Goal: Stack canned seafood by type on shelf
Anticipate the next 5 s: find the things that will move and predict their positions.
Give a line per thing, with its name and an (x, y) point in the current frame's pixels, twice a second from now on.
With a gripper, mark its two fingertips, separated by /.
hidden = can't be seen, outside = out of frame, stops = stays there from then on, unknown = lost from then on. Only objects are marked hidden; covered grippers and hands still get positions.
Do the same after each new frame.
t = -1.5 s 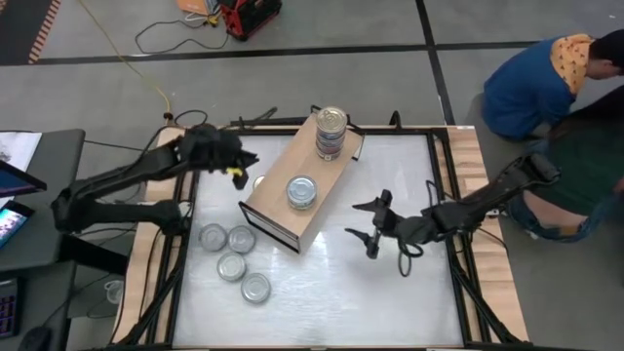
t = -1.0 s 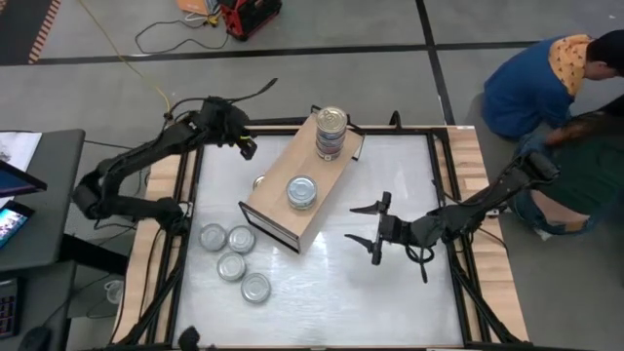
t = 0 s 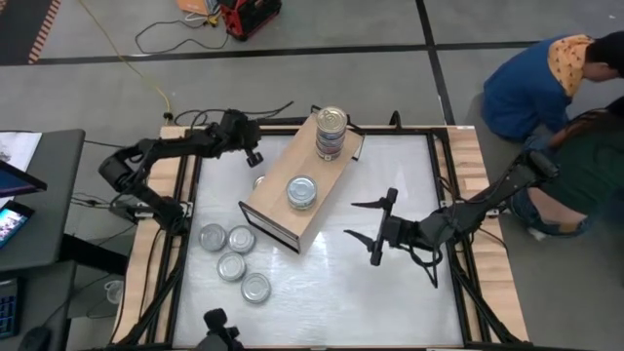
gold pull-tab can: (264, 186) (264, 186) (264, 186) (264, 186) (264, 186) (264, 186) (264, 186) (262, 188) (257, 192) (254, 193) (253, 195)
robot's left gripper: (261, 139)/(261, 139) (272, 151)/(272, 151) (273, 157)/(273, 157) (270, 148)/(270, 148) (266, 145)/(266, 145) (265, 151)/(265, 151) (269, 147)/(269, 147) (278, 156)/(278, 156) (289, 170)/(289, 170) (292, 175)/(292, 175) (288, 168)/(288, 168)

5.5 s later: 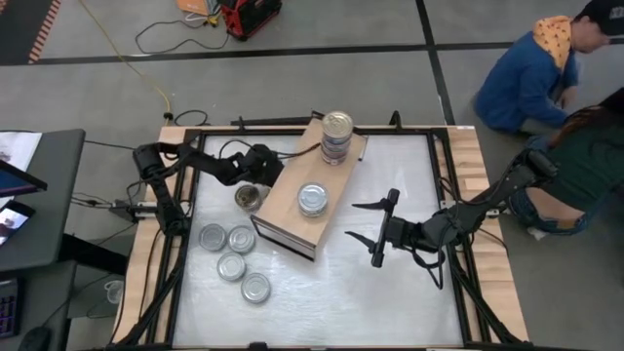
robot's left gripper: (290, 183)/(290, 183) (291, 178)/(291, 178) (285, 170)/(285, 170) (264, 151)/(264, 151) (260, 157)/(260, 157) (257, 159)/(257, 159) (257, 162)/(257, 162) (257, 163)/(257, 163) (257, 164)/(257, 164) (259, 170)/(259, 170) (269, 179)/(269, 179)
robot's right gripper: (346, 232)/(353, 205) (345, 231)/(352, 204) (350, 220)/(362, 197) (348, 225)/(358, 207) (327, 209)/(339, 196) (319, 205)/(331, 193) (328, 200)/(341, 192) (332, 194)/(346, 189) (307, 211)/(316, 199) (319, 199)/(331, 190) (325, 207)/(336, 197)

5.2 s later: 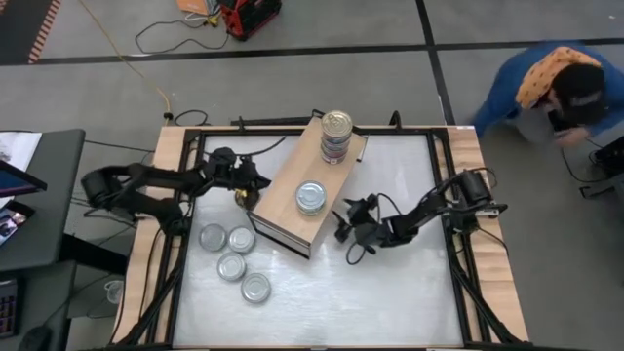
gold pull-tab can: hidden hidden hidden hidden (280, 181) (264, 177) (264, 177) (259, 175) (249, 174) (237, 177) (236, 176)
robot's left gripper: (274, 184)/(274, 184) (283, 182)/(283, 182) (293, 185)/(293, 185) (288, 188)/(288, 188) (277, 181)/(277, 181) (255, 170)/(255, 170) (253, 174)/(253, 174) (268, 178)/(268, 178) (246, 179)/(246, 179) (243, 167)/(243, 167) (246, 207)/(246, 207)
robot's right gripper: (332, 210)/(343, 199) (339, 209)/(351, 198) (339, 210)/(351, 198) (339, 210)/(351, 198) (339, 210)/(351, 198) (339, 210)/(351, 198) (339, 213)/(350, 200) (340, 218)/(350, 203) stops

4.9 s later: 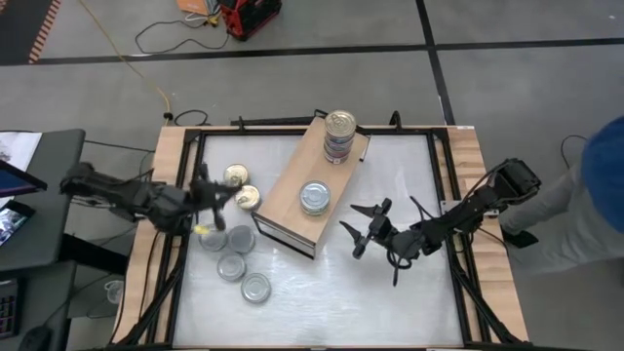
robot's left gripper: (245, 188)/(245, 188) (232, 273)/(232, 273) (248, 292)/(248, 292) (253, 306)/(250, 313) (253, 301)/(252, 305) (252, 293)/(252, 293) (248, 300)/(248, 300) (252, 296)/(252, 296) (250, 299)/(250, 299) (249, 300)/(249, 300) (243, 316)/(242, 317)
robot's right gripper: (340, 221)/(350, 205) (335, 236)/(344, 218) (326, 258)/(334, 239) (315, 287)/(321, 266) (312, 297)/(319, 276) (303, 311)/(309, 289) (289, 320)/(294, 297) (288, 320)/(293, 298) (289, 320)/(293, 298) (278, 311)/(283, 291) (271, 314)/(276, 290)

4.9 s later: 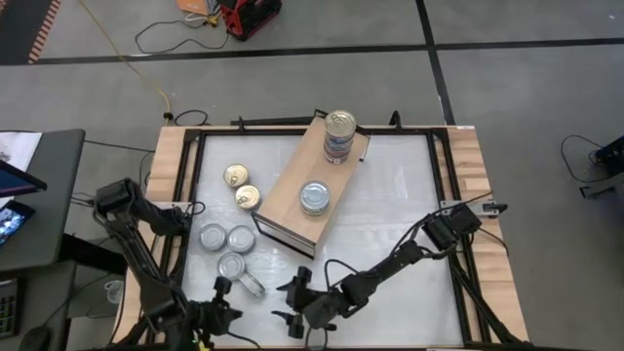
silver can: (252, 285) (252, 285) (250, 283) (249, 281) (247, 278) (245, 278) (243, 278) (254, 270) (274, 256) (287, 231) (300, 206)
robot's left gripper: (242, 316)/(242, 316) (256, 294)/(252, 308) (263, 286)/(255, 301) (256, 283)/(248, 298) (256, 276)/(252, 293) (245, 275)/(242, 295) (237, 272)/(234, 292) (244, 286)/(242, 296) (271, 247)/(271, 259) (299, 192)/(300, 200) (306, 185)/(308, 191)
robot's right gripper: (272, 312)/(277, 289) (283, 317)/(288, 292) (295, 318)/(302, 293) (294, 317)/(301, 293) (294, 317)/(301, 293) (294, 317)/(300, 292) (293, 318)/(300, 293) (304, 330)/(309, 302) (319, 285)/(327, 261) (344, 225)/(355, 205) (347, 223)/(357, 204)

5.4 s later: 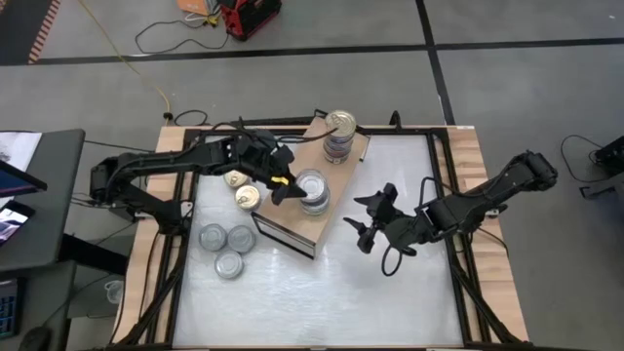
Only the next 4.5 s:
robot's left gripper: (304, 187)/(306, 195) (306, 183)/(306, 197) (299, 194)/(298, 209) (284, 182)/(282, 201) (248, 201)/(246, 222) (235, 249)/(231, 269) (227, 265)/(223, 281) (221, 268)/(218, 279) (219, 278)/(219, 278) (221, 284)/(221, 284)
robot's right gripper: (344, 218)/(354, 200) (342, 219)/(351, 201) (342, 219)/(351, 200) (342, 219)/(351, 201) (351, 235)/(360, 216) (350, 237)/(360, 218) (346, 235)/(358, 218) stops

